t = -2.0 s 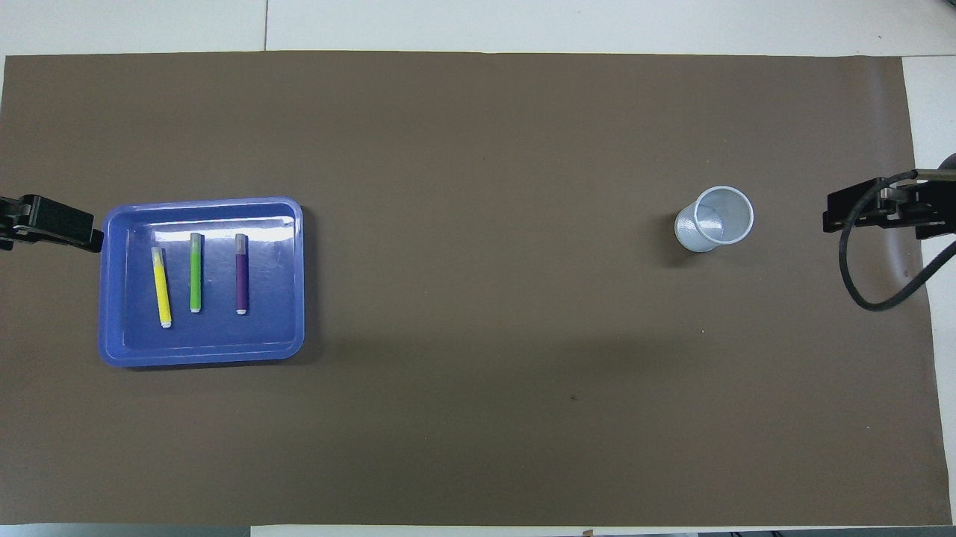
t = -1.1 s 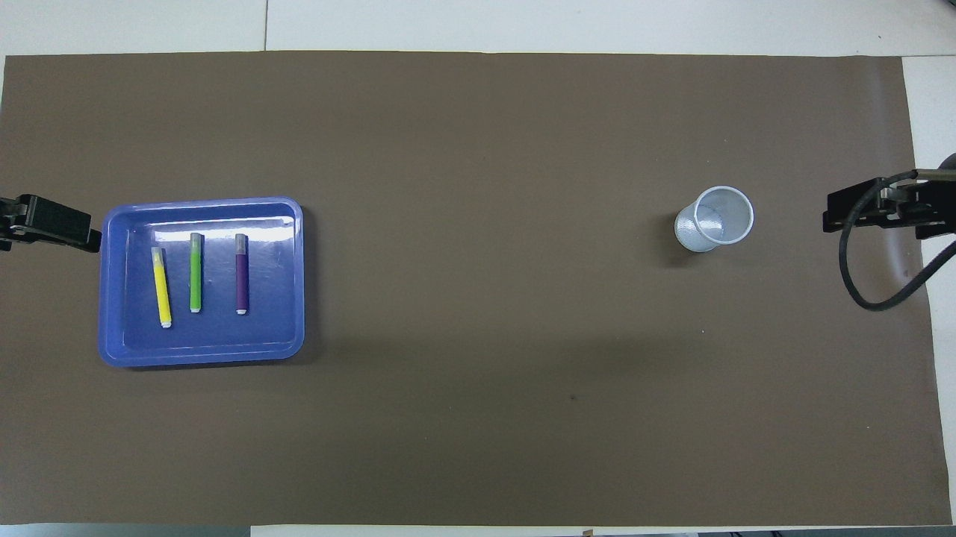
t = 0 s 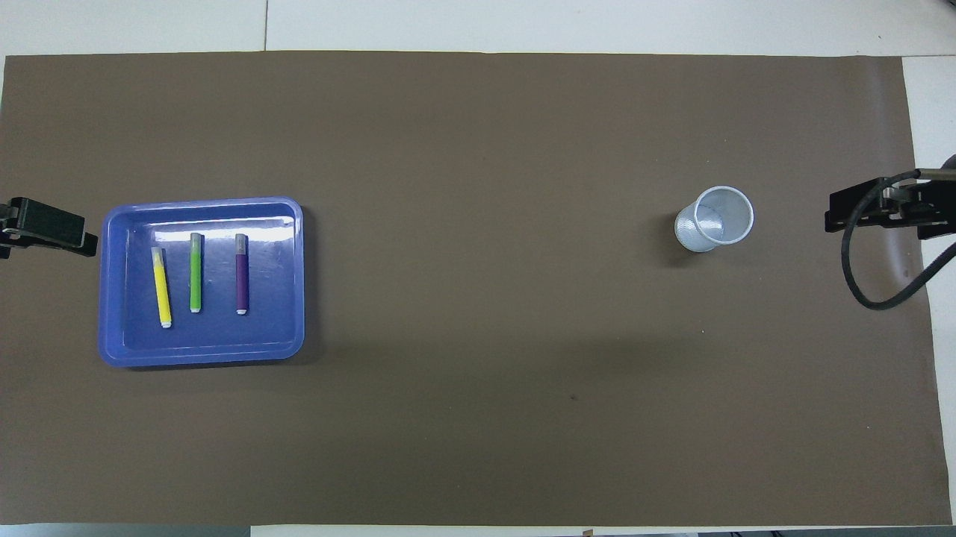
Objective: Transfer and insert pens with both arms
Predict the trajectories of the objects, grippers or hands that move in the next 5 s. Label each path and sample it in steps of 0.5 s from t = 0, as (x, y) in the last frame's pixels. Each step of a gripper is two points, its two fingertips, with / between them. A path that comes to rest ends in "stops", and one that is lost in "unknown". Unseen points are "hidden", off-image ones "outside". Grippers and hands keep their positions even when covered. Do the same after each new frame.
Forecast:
robot's left gripper: (87, 245)/(5, 248) (82, 239)/(3, 244) (86, 244)/(18, 246) (137, 256)/(85, 259) (159, 266)/(117, 268) (169, 272)/(133, 272) (168, 274)/(135, 274) (167, 276)/(140, 275) (165, 275)/(142, 275) stops

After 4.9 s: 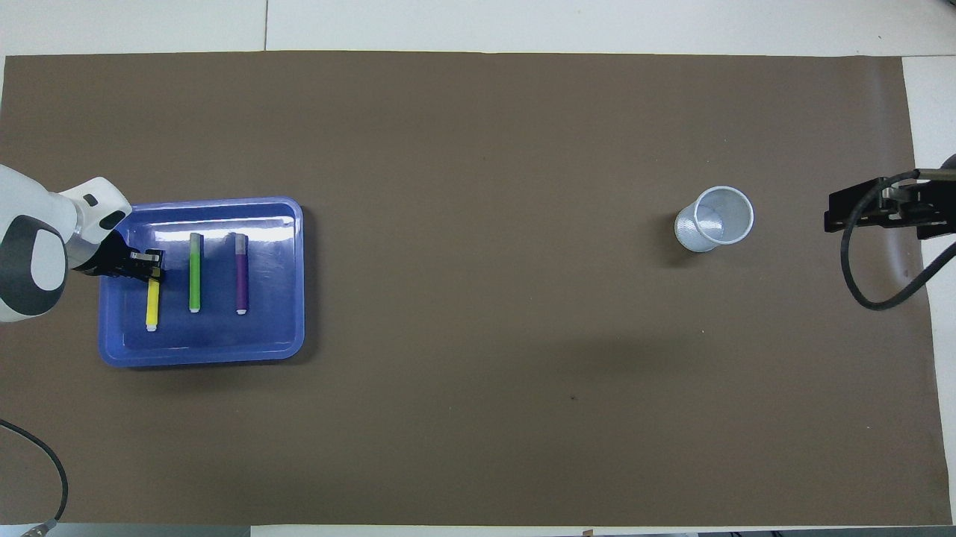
yellow pen: (154, 291) (120, 269) (221, 253) (335, 227) (410, 238) (484, 250) (492, 246) (493, 242) (494, 243) (494, 238) (515, 224)
robot's left gripper: (158, 275)/(149, 275) (123, 249)/(113, 250) (217, 227)/(208, 235) (329, 213)/(323, 226) (445, 234)/(443, 248) (471, 243)/(470, 258) (477, 241)/(476, 255) (477, 237)/(477, 251) (481, 238)/(481, 253) (480, 234)/(480, 248) (484, 213)/(486, 268)
robot's right gripper: (918, 228)/(832, 222) (917, 225)/(831, 219) (857, 216)/(784, 196) (713, 218)/(658, 166) (587, 224)/(528, 169) (546, 235)/(484, 186) (547, 243)/(485, 196) (550, 249)/(487, 204) (532, 245)/(491, 217) (514, 239)/(501, 231) (530, 225)/(517, 217)

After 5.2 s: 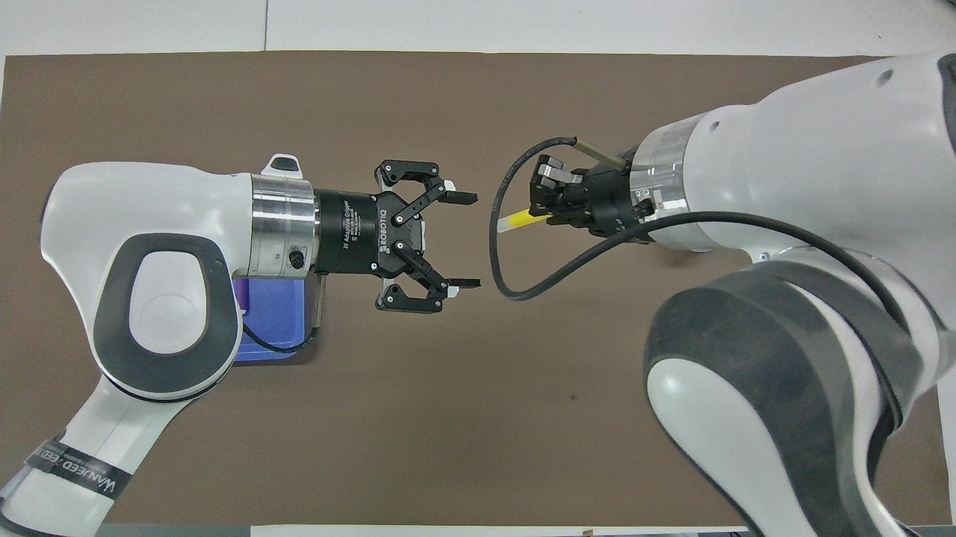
yellow pen: (532, 216) (641, 204) (744, 210) (759, 204) (744, 213) (731, 226) stops
robot's left gripper: (474, 201)/(477, 275) (412, 208)/(400, 283) (297, 233)/(256, 291) (190, 240)/(130, 266) (162, 214)/(100, 213) (194, 227)/(142, 221) (210, 247)/(164, 241) (211, 259)/(171, 254) (203, 261)/(182, 258) (195, 260)/(187, 259) (176, 245)/(167, 245)
robot's right gripper: (552, 214)/(539, 207) (695, 202)/(682, 200) (781, 206)/(768, 206) (764, 197)/(752, 198) (750, 217)/(739, 218) (749, 223)/(736, 225) (776, 218)/(720, 224) (807, 186)/(743, 191) (865, 193)/(790, 193) (898, 208)/(815, 208) (900, 213)/(816, 213)

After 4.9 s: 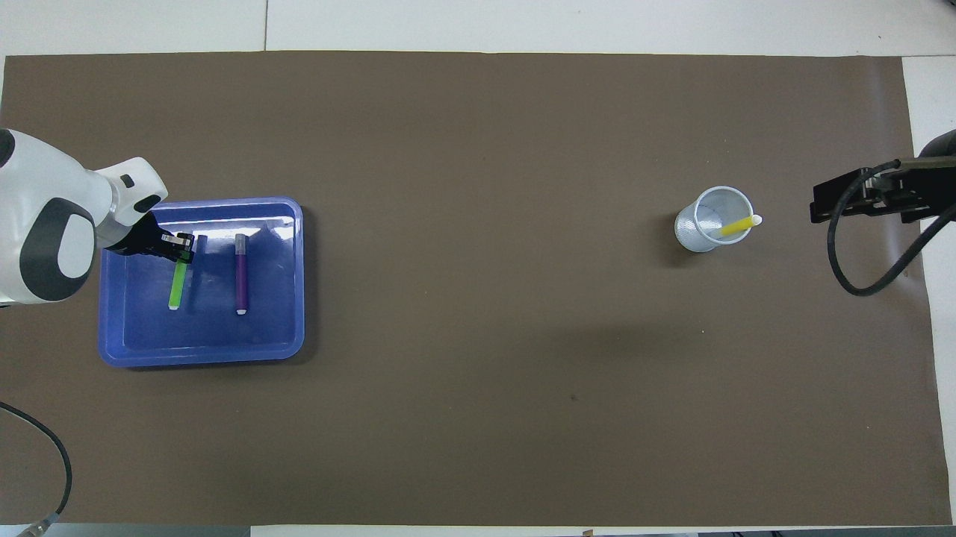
green pen: (181, 270) (205, 246) (289, 227) (403, 220) (470, 236) (521, 249) (525, 242) (527, 238) (532, 237) (582, 230) (702, 215)
robot's left gripper: (179, 249)/(170, 249) (196, 219)/(186, 222) (284, 208)/(277, 219) (389, 208)/(386, 222) (478, 240)/(478, 254) (509, 248)/(511, 262) (510, 239)/(512, 253) (511, 239)/(513, 253) (510, 237)/(513, 251) (505, 210)/(517, 277) (424, 212)/(422, 287)
robot's right gripper: (901, 213)/(816, 213) (900, 214)/(816, 214) (891, 214)/(807, 215) (836, 221)/(761, 213) (690, 217)/(623, 192) (614, 224)/(544, 200) (591, 238)/(522, 217) (564, 225)/(531, 214) (551, 218)/(538, 214) (592, 206)/(579, 203) (722, 193)/(709, 194)

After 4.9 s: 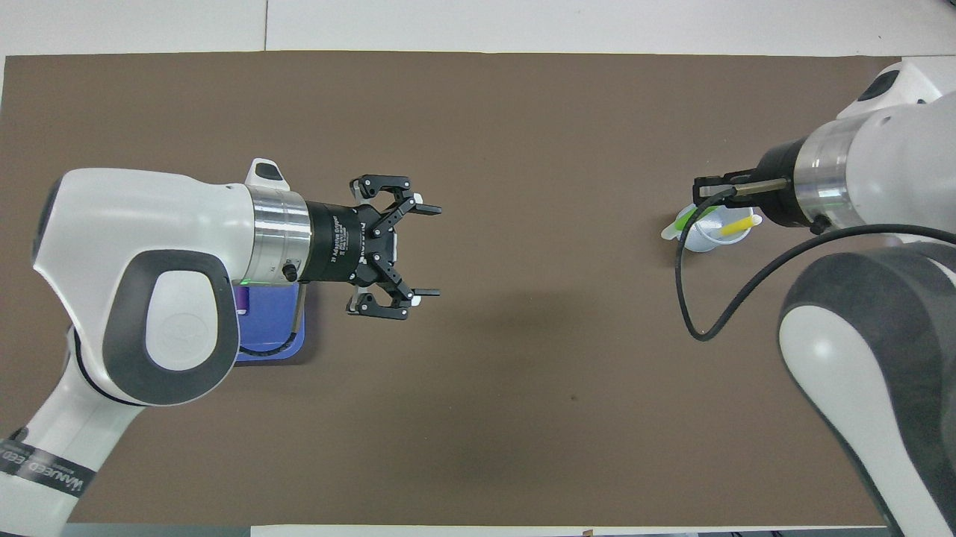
yellow pen: (730, 228) (730, 228) (729, 231) (726, 233) hidden (727, 220) (716, 219) stops
green pen: (696, 215) (755, 215) (741, 215) (722, 229) (717, 236) stops
purple pen: (242, 274) (242, 274) (242, 274) (242, 274) (242, 274) (241, 275) (238, 276) (237, 274) (243, 267) (278, 239) (350, 226)
robot's left gripper: (439, 211)/(440, 286) (347, 219)/(320, 284) (245, 223)/(193, 257) (225, 221)/(167, 225) (245, 235)/(195, 233) (257, 249)/(214, 248) (247, 254)/(226, 253) (242, 255)/(232, 255) (236, 233)/(226, 235) (273, 211)/(265, 219) (354, 196)/(349, 210)
robot's right gripper: (709, 194)/(696, 195) (773, 196)/(761, 199) (749, 196)/(737, 199) (733, 213)/(722, 216) (730, 222)/(717, 225) (761, 205)/(705, 219) (805, 183)/(740, 193) (878, 189)/(800, 190) (898, 223)/(817, 219) (898, 230)/(816, 222) (813, 223)/(747, 199)

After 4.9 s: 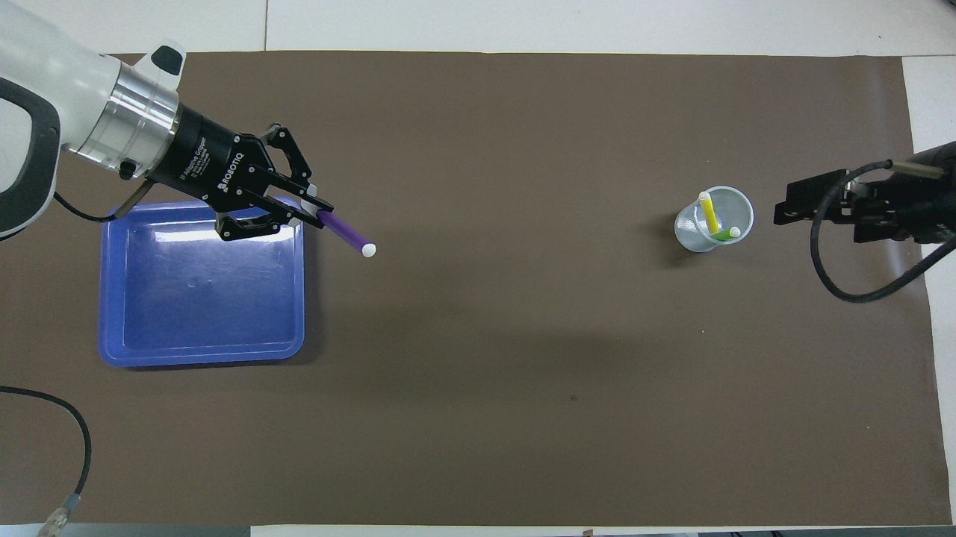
purple pen: (338, 227) (453, 221) (504, 226) (519, 239) (540, 257) (538, 257) (534, 253) (552, 242) (653, 220) (748, 199) (778, 185)
robot's left gripper: (345, 197)/(340, 211) (443, 205)/(442, 219) (489, 230)/(490, 244) (508, 234)/(511, 248) (519, 256)/(521, 270) (518, 255)/(520, 269) (514, 251)/(516, 265) (516, 246)/(520, 272) (481, 214)/(490, 292) (383, 217)/(361, 286) (258, 214)/(200, 260)
robot's right gripper: (823, 225)/(755, 202) (690, 230)/(625, 194) (615, 252)/(548, 214) (590, 256)/(520, 221) (585, 238)/(518, 201) (580, 246)/(521, 215) (557, 233)/(545, 227) (565, 229)/(552, 224) (661, 199)/(648, 197) (786, 173)/(774, 176) (784, 165)/(773, 170)

